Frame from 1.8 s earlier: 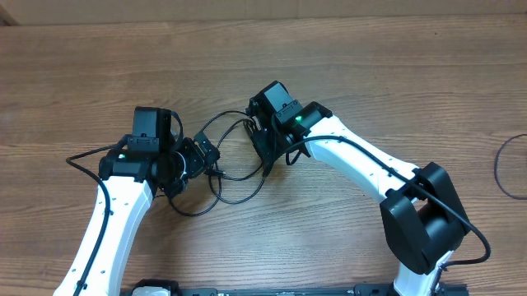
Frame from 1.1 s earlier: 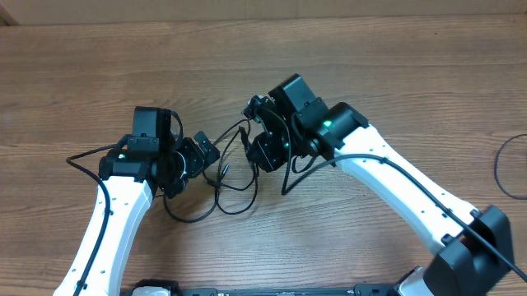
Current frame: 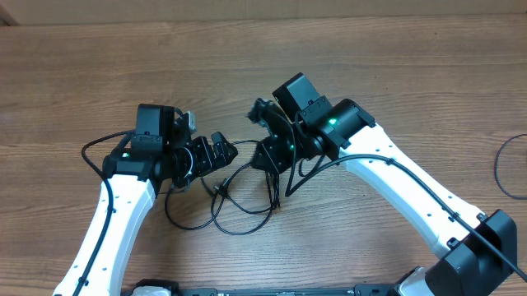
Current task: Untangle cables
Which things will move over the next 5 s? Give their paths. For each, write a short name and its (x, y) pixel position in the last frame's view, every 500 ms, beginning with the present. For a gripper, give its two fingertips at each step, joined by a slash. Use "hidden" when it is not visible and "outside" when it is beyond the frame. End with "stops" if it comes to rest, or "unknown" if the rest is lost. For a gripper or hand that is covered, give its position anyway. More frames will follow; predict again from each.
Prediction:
black cable with silver plugs: (219, 192) (219, 192) (219, 192) (220, 192) (226, 185) (239, 158) (238, 155) (240, 153) (235, 148) (226, 145) (209, 154)
black cable with black plugs: (244, 196) (244, 196) (244, 196) (245, 196) (252, 189) (264, 156) (262, 154) (259, 155) (262, 148) (261, 148) (246, 165)
robot's left gripper: (204, 168)/(236, 151) (205, 176)/(235, 156) (206, 179)/(236, 158) (206, 179)/(236, 158) (216, 175)/(245, 159) (241, 167)/(261, 165) (238, 154)/(264, 140) (255, 147)/(274, 135) (239, 147)/(239, 147) (208, 137)/(208, 136) (167, 128)/(167, 128)
robot's right gripper: (256, 165)/(262, 161) (273, 164)/(283, 159) (266, 169)/(272, 166) (265, 174)/(271, 172) (264, 177)/(264, 177) (257, 120)/(257, 120) (253, 120)/(253, 120) (249, 115)/(249, 115) (274, 131)/(274, 131) (352, 123)/(352, 123) (396, 120)/(398, 121)

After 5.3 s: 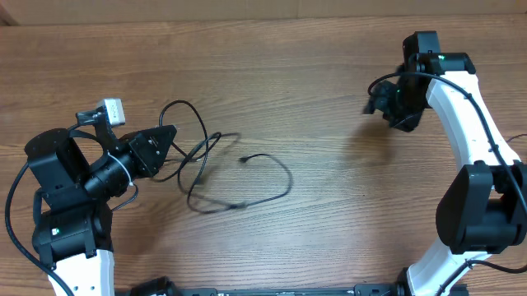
black cable with silver plugs: (198, 160) (213, 153) (224, 143) (226, 131) (214, 142) (229, 128) (237, 122) (228, 146) (218, 145) stops
black cable with black plugs: (236, 176) (231, 170) (238, 160) (243, 143) (237, 151) (253, 129) (278, 129) (254, 166) stops
robot's left gripper: (172, 128)/(172, 128) (193, 121)/(193, 121) (210, 109)/(210, 109) (217, 99)/(217, 99) (218, 101)/(218, 101) (217, 99)/(217, 99) (194, 91)/(194, 91) (194, 97)/(195, 97) (176, 90)/(176, 90) (169, 92)/(169, 92) (169, 95)/(170, 94)
robot's right gripper: (365, 114)/(387, 125) (290, 126)/(310, 130) (252, 132)/(278, 128) (247, 94)/(281, 94) (219, 112)/(253, 109) (268, 98)/(306, 103) (334, 92)/(368, 107) (322, 104)/(354, 115) (272, 138)/(304, 133) (251, 188)/(288, 169) (223, 210)/(248, 190)

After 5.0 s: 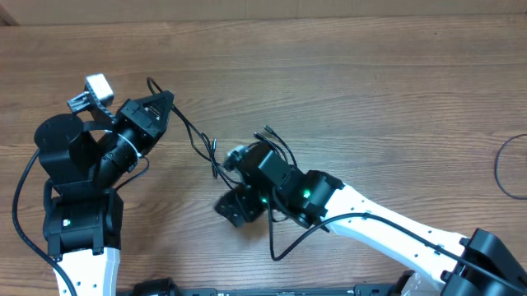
black cable with silver plugs: (216, 146) (217, 146) (219, 148) (220, 149) (216, 146) (224, 160) (224, 160) (225, 159) (230, 157) (249, 145) (254, 142)
black cable with black plugs: (257, 164) (257, 164) (285, 141) (314, 117) (375, 54) hidden (486, 37) (457, 53) (438, 64) stops
robot's left gripper: (170, 95)/(170, 95) (172, 96)/(172, 96) (176, 104)/(176, 104) (133, 150)/(134, 150) (127, 169)/(127, 169) (133, 179)/(133, 179) (135, 178)/(135, 178) (137, 178)/(137, 178) (147, 175)/(148, 175) (173, 142)/(173, 142) (200, 139)/(200, 139)
robot's right gripper: (220, 208)/(244, 188) (214, 195)/(233, 181) (241, 188)/(241, 188) (376, 87)/(376, 87) outside outside outside outside (483, 10)/(519, 26) (395, 32)/(416, 51) (292, 115)/(322, 112)

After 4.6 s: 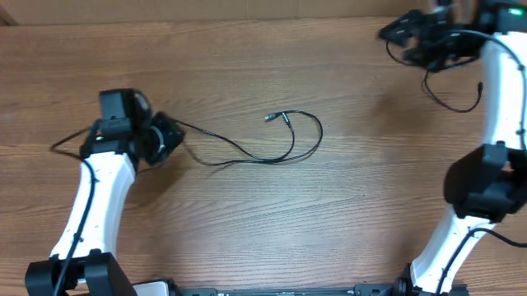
black cable with silver plugs: (254, 141) (254, 142) (252, 144) (255, 144) (258, 145) (265, 144) (295, 141) (396, 133) (418, 144) (422, 160) (393, 136)
robot's left gripper: (184, 133)/(188, 130) (193, 140)/(194, 140) (190, 143)/(190, 143) (198, 144)/(198, 143) (201, 151)/(202, 149) (182, 177)/(209, 147) stops
robot's right gripper: (370, 43)/(394, 60) (276, 133)/(305, 125) (232, 162)/(254, 139) (223, 175)/(243, 149) (237, 164)/(242, 157) (247, 186)/(247, 186) (283, 145)/(283, 145) (392, 99)/(392, 99) (480, 111)/(480, 111) (401, 138)/(401, 138) (366, 118)/(366, 118)

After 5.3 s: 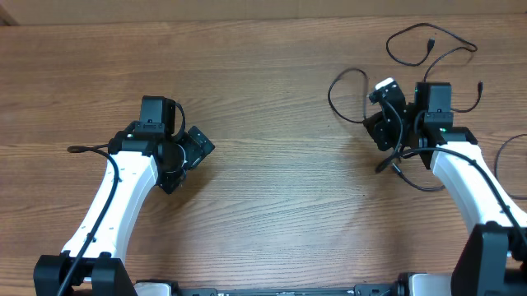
robot's right gripper: (367, 123)/(374, 119) (361, 87)/(399, 72) (360, 73)/(400, 45) (392, 126)/(449, 100) (396, 162)/(453, 138) (386, 177)/(438, 153) (383, 188)/(433, 166) (383, 188)/(433, 166) (379, 206)/(426, 186) (381, 187)/(432, 164) (384, 175)/(441, 151)

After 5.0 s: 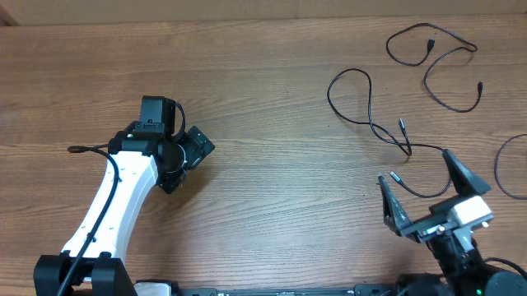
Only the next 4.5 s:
robot's left gripper: (181, 177)/(208, 148) (181, 177)/(208, 148) (181, 177)/(208, 148) (181, 177)/(208, 148) (181, 177)/(208, 148) (181, 177)/(208, 148) (181, 177)/(208, 148) (181, 177)/(208, 148) (181, 165)/(207, 136) (161, 149)/(195, 127)
robot's right gripper: (384, 175)/(441, 151) (370, 175)/(418, 155) (358, 180)/(400, 162) (360, 178)/(402, 161) (388, 164)/(431, 166) stops

